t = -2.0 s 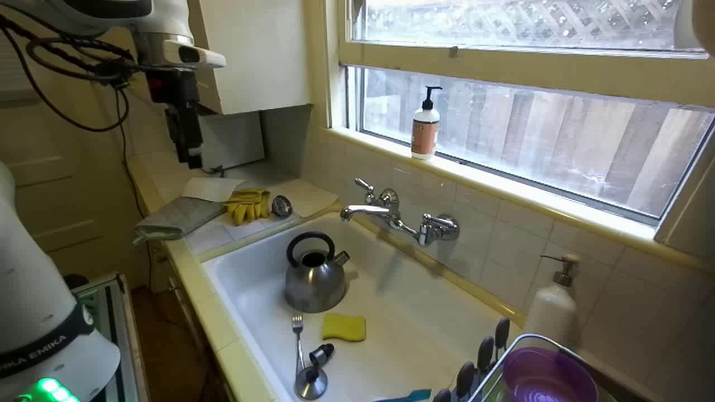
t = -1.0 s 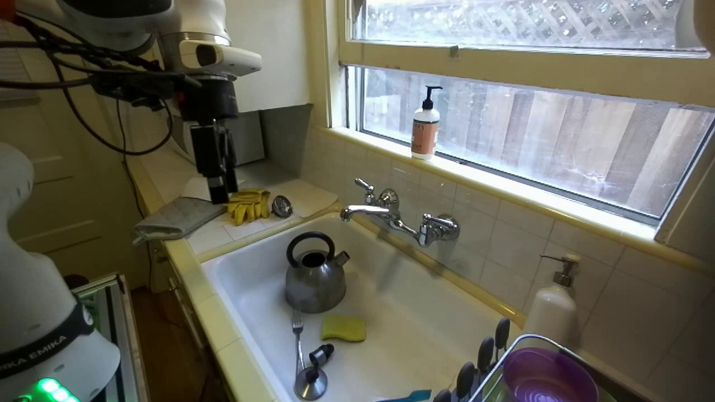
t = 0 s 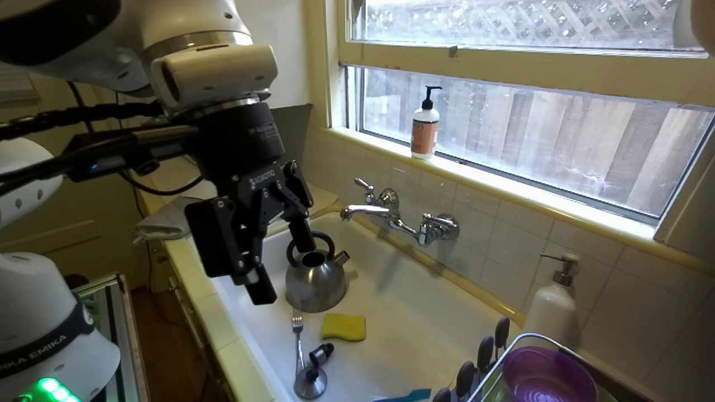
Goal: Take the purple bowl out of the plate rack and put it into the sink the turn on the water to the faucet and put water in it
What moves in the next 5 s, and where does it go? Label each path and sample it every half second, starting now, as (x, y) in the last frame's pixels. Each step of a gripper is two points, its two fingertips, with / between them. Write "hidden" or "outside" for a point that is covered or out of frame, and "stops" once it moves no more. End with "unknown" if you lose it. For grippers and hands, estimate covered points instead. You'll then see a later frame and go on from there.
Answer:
gripper: (270, 301)/(307, 254) (330, 303)/(352, 249) (431, 315)/(429, 251) (479, 317)/(464, 252) (489, 349)/(474, 280) (510, 397)/(497, 323) outside/(536, 359) outside/(551, 384) outside outside outside

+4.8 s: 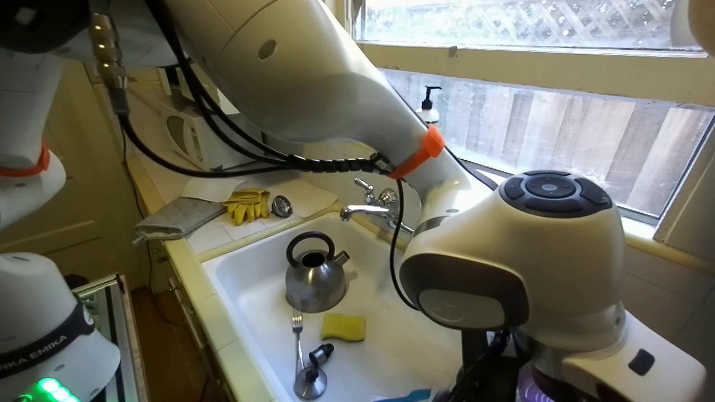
purple bowl: (554, 383) (542, 354) (508, 323) (462, 292) (417, 260) (407, 275) (397, 289) (389, 302) (383, 310) (381, 314) (377, 315)
gripper: outside outside (506, 316)/(505, 313) (443, 279)/(442, 277) (424, 284)/(424, 283) (411, 294)/(410, 293) (398, 309)/(397, 308) (398, 318)/(397, 317) (397, 327)/(396, 326) (397, 329)/(397, 327) (388, 329)/(387, 328)

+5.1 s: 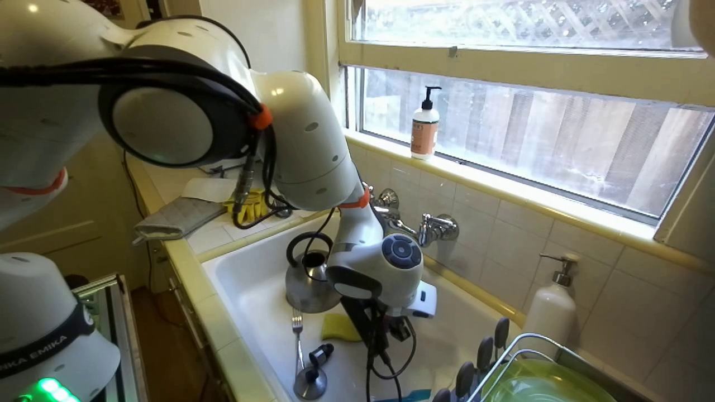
gripper: (388, 330)/(387, 328) (392, 334)/(392, 333) (396, 335)/(391, 328) (400, 336)/(384, 314) (384, 336)/(367, 307) (378, 337)/(362, 308) (381, 336)/(364, 307) (380, 337)/(362, 308) (377, 346)/(358, 315) (386, 349)/(372, 323) (386, 340)/(383, 333)

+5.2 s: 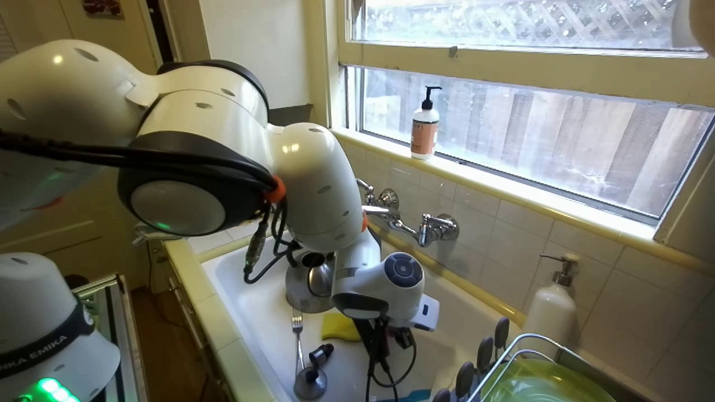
purple bowl: (378, 323) (383, 321) (385, 319) (377, 323) (368, 328) (360, 333) stops
yellow sponge: (343, 327) (343, 327) (343, 327) hidden hidden hidden hidden hidden hidden (316, 334) (316, 334)
gripper: (394, 335)/(393, 333) (399, 333)/(398, 332) (402, 329)/(401, 328) (389, 322)/(388, 321) (371, 327)/(370, 326) (374, 340)/(373, 339) (375, 347)/(371, 343) (385, 353)/(367, 335) (384, 355)/(362, 327) (373, 346)/(353, 314) (376, 313)/(356, 279)

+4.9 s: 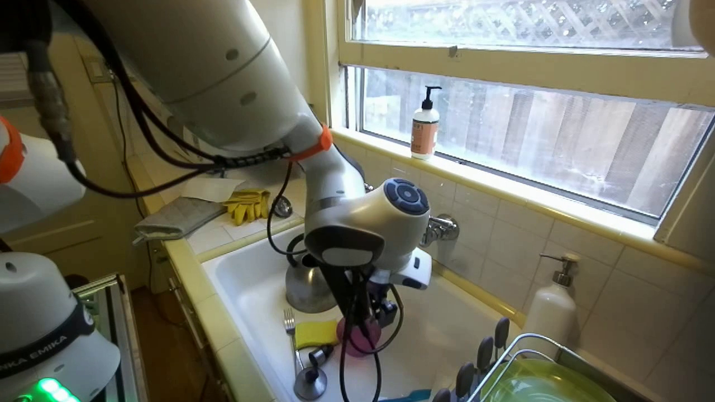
gripper: (373, 322)/(354, 289) (381, 288)/(358, 256) (390, 263)/(362, 238) (400, 253)/(370, 234) (409, 235)/(378, 218) (399, 218)/(371, 199) (385, 224)/(359, 200) (378, 224)/(355, 200) (374, 237)/(353, 211) stops

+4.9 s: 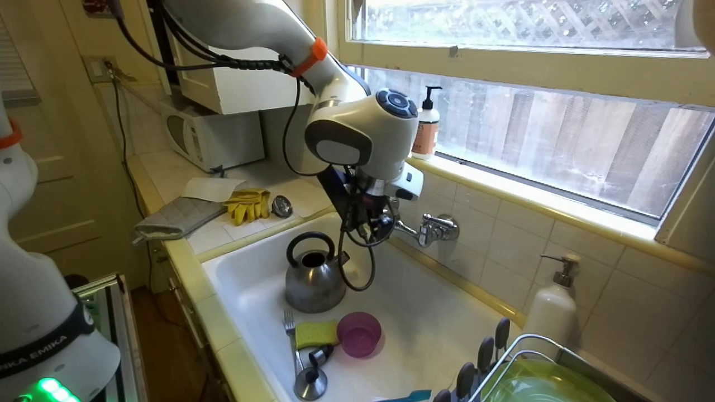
gripper: (372, 241)/(354, 214) (376, 242)/(356, 217) (379, 244)/(357, 219) (380, 244)/(358, 220) (381, 246)/(357, 223) (381, 247)/(357, 224) (382, 245)/(356, 224) (392, 227)/(364, 207) (398, 191)/(371, 174) (398, 187)/(373, 170) (390, 174)/(368, 155)

